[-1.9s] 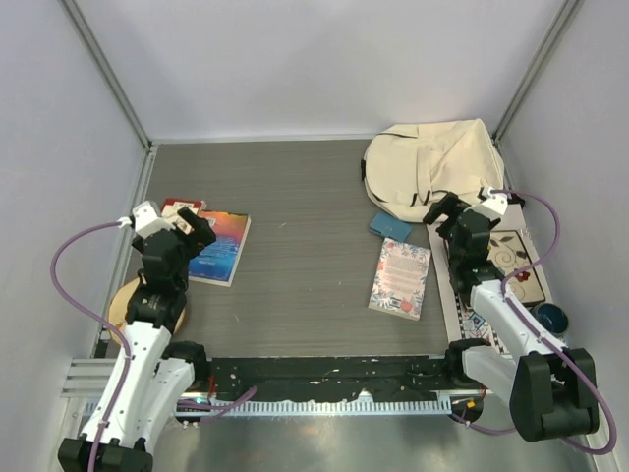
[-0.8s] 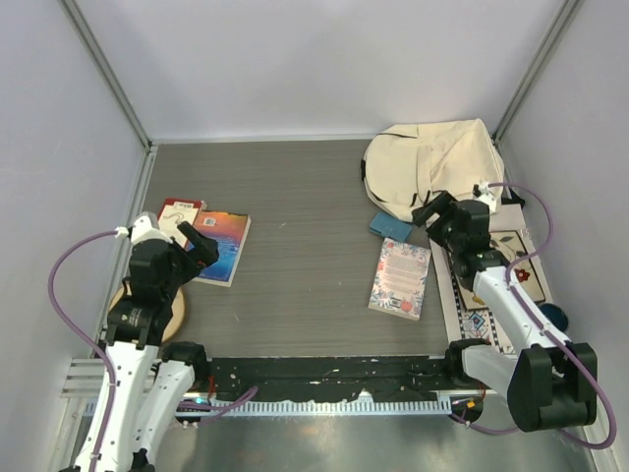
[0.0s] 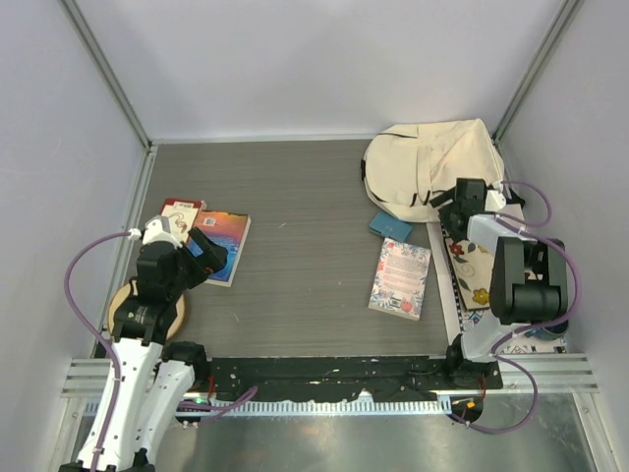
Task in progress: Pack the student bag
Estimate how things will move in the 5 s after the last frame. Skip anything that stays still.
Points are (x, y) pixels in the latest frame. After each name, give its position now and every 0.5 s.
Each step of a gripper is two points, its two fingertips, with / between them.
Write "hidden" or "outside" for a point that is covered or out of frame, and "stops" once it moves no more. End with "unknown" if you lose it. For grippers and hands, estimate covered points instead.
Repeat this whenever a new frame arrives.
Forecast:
cream backpack: (432, 169) (432, 168) (431, 164) (419, 143) (364, 158) (330, 187) (321, 217) (325, 226) (326, 228) (327, 230) (330, 233)
robot's left gripper: (197, 267)/(225, 249) (200, 268)/(228, 251) (203, 269)/(230, 251) (204, 268)/(231, 251) (205, 265)/(232, 248) (206, 263)/(232, 246) (226, 251)/(250, 237) (277, 262)/(304, 256) (312, 272)/(336, 266) (325, 278)/(341, 270) (335, 277)/(345, 272)
robot's right gripper: (435, 206)/(449, 230) (438, 203)/(447, 219) (442, 202)/(442, 203) (432, 135)/(432, 135) (382, 141)/(383, 141) (362, 187)/(363, 187) (363, 250)/(363, 250) (366, 258)/(367, 258) (370, 261)/(370, 261) (371, 264)/(371, 264) (372, 266)/(373, 266)

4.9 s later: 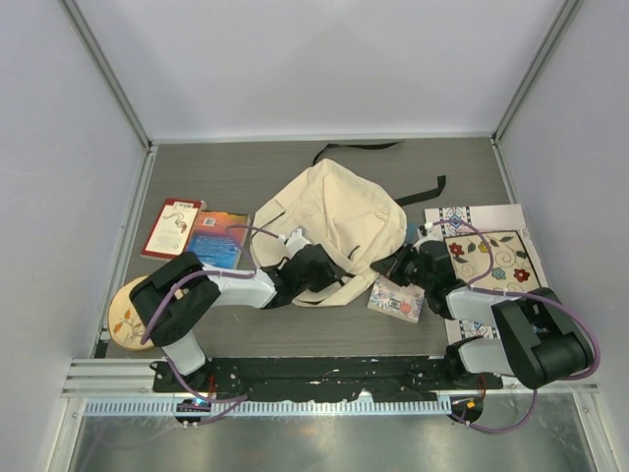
robot's left gripper: (335, 278)/(344, 272) (340, 276)/(344, 274) (342, 276)/(342, 276) (327, 287)/(328, 287) (316, 287)/(316, 287) (315, 288)/(338, 281) (338, 287)/(346, 283) (344, 287)/(348, 285) (343, 285)/(348, 282) (342, 283)/(351, 278) (346, 280)/(346, 280)

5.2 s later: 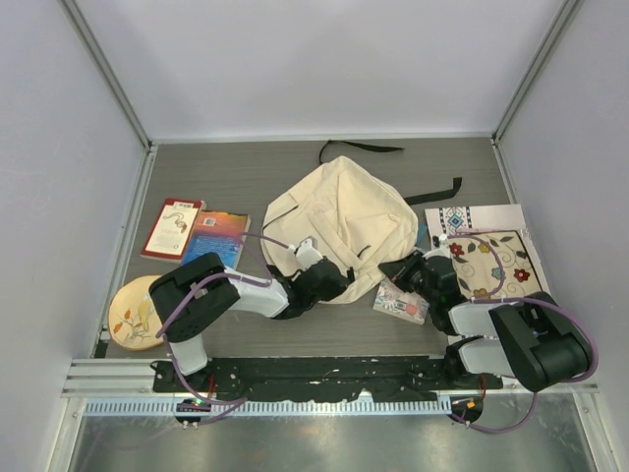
robot's left gripper: (346, 280)/(346, 280) (333, 279)/(334, 279) (328, 279)/(344, 273) (338, 275)/(342, 273) (340, 276)/(340, 276) (321, 286)/(321, 286) (313, 285)/(313, 285) (319, 282)/(319, 282) stops
robot's right gripper: (381, 266)/(381, 267) (381, 267)/(382, 267) (381, 268)/(382, 268) (382, 268)/(382, 268) (382, 267)/(382, 268) (384, 259)/(384, 259) (378, 253)/(386, 260) (370, 269)/(378, 278) (373, 277)/(383, 287) (343, 288)/(354, 300) (336, 279)/(344, 291)

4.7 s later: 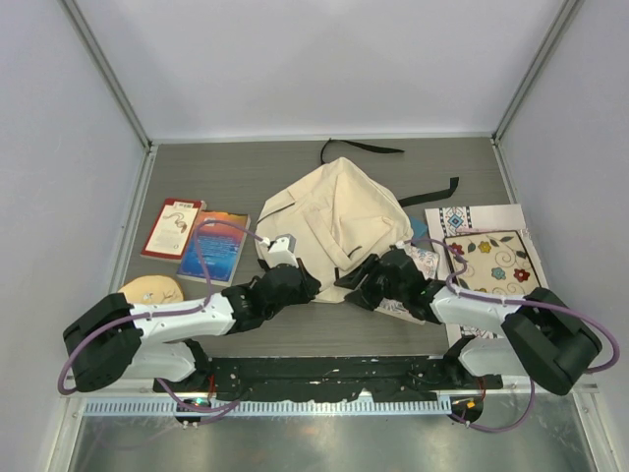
cream backpack: (334, 230) (334, 230) (333, 231) (331, 233) (330, 234) (330, 233) (331, 230) (331, 230) (326, 227) (316, 220) (316, 222)
robot's left gripper: (319, 282)/(319, 282) (321, 284)/(321, 284) (322, 287)/(322, 287) (323, 282)/(323, 282) (323, 280)/(323, 280) (325, 280)/(325, 280) (319, 279)/(319, 279) (278, 271)/(278, 271) (267, 272)/(268, 272) (282, 280)/(282, 280) (302, 279)/(302, 279)
robot's right gripper: (336, 283)/(346, 296) (338, 282)/(341, 286) (348, 272)/(349, 272) (332, 275)/(344, 289) (330, 285)/(341, 303) (329, 283)/(337, 299) (336, 282)/(337, 283) (351, 275)/(352, 275) (360, 261)/(360, 261) (357, 233)/(358, 233) (376, 232)/(396, 239)

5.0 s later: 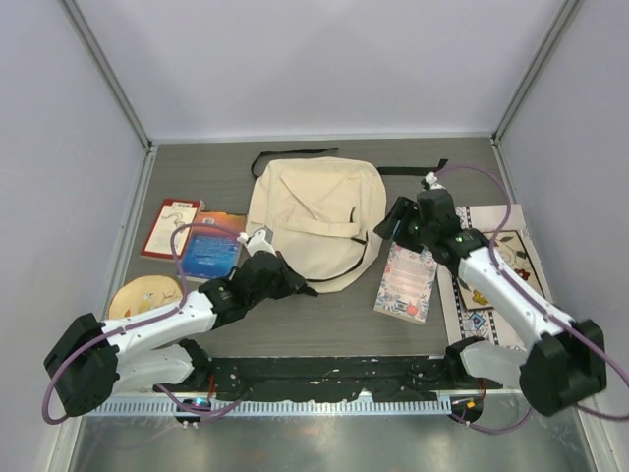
robot's left gripper: (302, 278)/(303, 278) (306, 271)/(306, 271) (308, 269)/(308, 269) (290, 264)/(290, 264) (273, 272)/(273, 272) (288, 276)/(288, 276) (293, 275)/(293, 275) (293, 273)/(293, 273) (292, 273)/(292, 273) (291, 273)/(291, 273) (266, 265)/(266, 265)
robot's right gripper: (376, 231)/(394, 239) (338, 272)/(350, 285) (328, 268)/(335, 278) (346, 246)/(346, 246) (350, 238)/(350, 238) (354, 240)/(370, 248) (339, 272)/(352, 285) (320, 265)/(330, 282) (312, 253)/(321, 270) (316, 266)/(317, 267) (326, 276)/(326, 277)

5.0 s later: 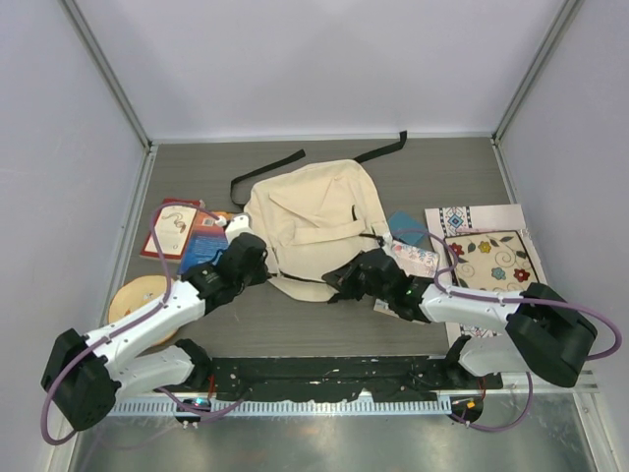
robot's left gripper: (263, 266)/(263, 266) (254, 259)/(254, 259) (252, 252)/(252, 252) (219, 257)/(247, 246) (195, 260)/(227, 245) (172, 257)/(201, 237) (179, 265)/(206, 246) (177, 266)/(204, 246) (186, 271)/(210, 252) (194, 279)/(214, 262) (195, 282)/(215, 267)
robot's right gripper: (326, 277)/(327, 278) (327, 278)/(327, 279) (327, 280)/(328, 281) (312, 272)/(324, 278) (322, 252)/(340, 256) (276, 251)/(293, 254) (244, 244)/(262, 247) (241, 249)/(259, 252) (232, 251)/(249, 254) (236, 259)/(247, 261) (240, 259)/(246, 260)

